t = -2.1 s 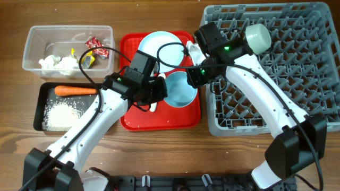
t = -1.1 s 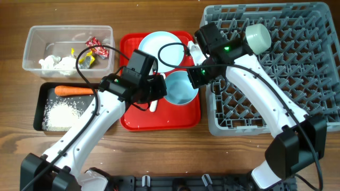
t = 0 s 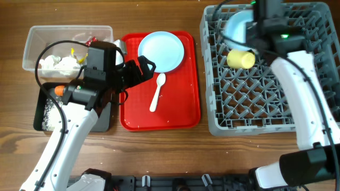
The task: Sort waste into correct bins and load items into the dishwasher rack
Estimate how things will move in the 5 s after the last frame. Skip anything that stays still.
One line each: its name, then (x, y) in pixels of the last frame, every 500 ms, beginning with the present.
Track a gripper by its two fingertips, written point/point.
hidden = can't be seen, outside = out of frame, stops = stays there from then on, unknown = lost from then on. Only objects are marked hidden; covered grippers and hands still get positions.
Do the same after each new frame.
light blue bowl: (241, 30) (288, 12) hidden (328, 36) (326, 42) (321, 43) (316, 44) (308, 42) (299, 44) (289, 48) (279, 52)
robot's right gripper: (269, 26)/(269, 26) (328, 4)/(328, 4) outside (337, 33)/(337, 33) outside (335, 50)/(335, 50) (326, 49)/(327, 49) (317, 47)/(317, 47) (298, 49)/(302, 49) (292, 59)/(298, 58) (277, 44)/(296, 45)

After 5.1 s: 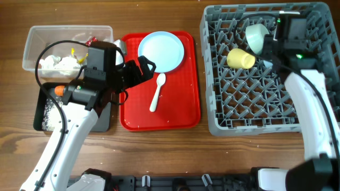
robot's left gripper: (131, 75)/(153, 65) (131, 72)/(153, 62) (123, 66)/(145, 55) (80, 84)/(97, 63) stops
robot's right gripper: (266, 41)/(283, 42) (212, 59)/(222, 60) (182, 67)/(194, 68) (158, 79)/(167, 81) (148, 89)/(153, 90) (141, 96)/(141, 96) (149, 99)/(149, 99) (149, 100)/(149, 100) (153, 102)/(153, 102) (157, 103)/(157, 103) (161, 99)/(161, 99)

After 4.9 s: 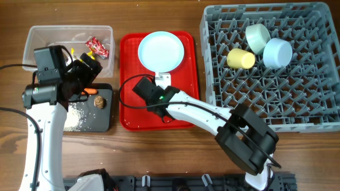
robot's right gripper: (161, 99)/(161, 99) (158, 102)/(158, 102) (161, 103)/(161, 103) (162, 99)/(162, 99) (156, 90)/(160, 89) (160, 87)/(167, 86) (163, 93)/(169, 92) (162, 93)/(169, 92) (162, 94)/(168, 93) stops

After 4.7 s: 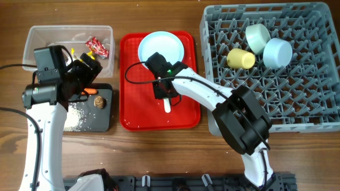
white plastic spoon: (165, 93) (165, 93) (167, 90) (175, 83) (206, 70) (224, 68) (221, 74) (219, 77) stops
robot's right gripper: (163, 93)/(166, 93) (164, 93)/(166, 93) (163, 93)/(165, 93) (173, 81)/(176, 80) (210, 68)/(212, 68) (222, 64)/(225, 64) (218, 72)/(221, 71) (214, 66)/(222, 65) (180, 52)/(188, 51) (161, 46)/(169, 44) (169, 51)/(178, 50)

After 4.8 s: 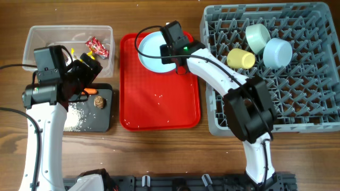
light blue plate: (161, 51) (161, 51) (161, 51) (160, 51) (160, 51) (158, 51) (156, 51) (164, 46) (221, 39) (256, 36) (259, 34)
robot's right gripper: (166, 52)/(174, 51) (175, 48)/(184, 48) (176, 52)/(185, 52) (179, 55)/(184, 55) (180, 55)/(182, 55) (179, 54)/(180, 54) (177, 49)/(177, 49) (182, 41)/(182, 41) (255, 26)/(255, 26) (298, 26)/(298, 26) (288, 25)/(288, 25)

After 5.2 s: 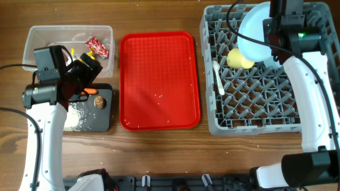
light blue plate: (260, 32) hidden hidden hidden hidden hidden hidden hidden (230, 26) stops
robot's right gripper: (289, 21)/(289, 21) (280, 6)/(280, 6) outside (254, 12)/(254, 12) (242, 17)/(244, 17) (229, 21)/(239, 18) (232, 11)/(246, 8) (232, 5)/(267, 2) (229, 15)/(262, 11) (229, 15)/(262, 12) (239, 12)/(277, 4)

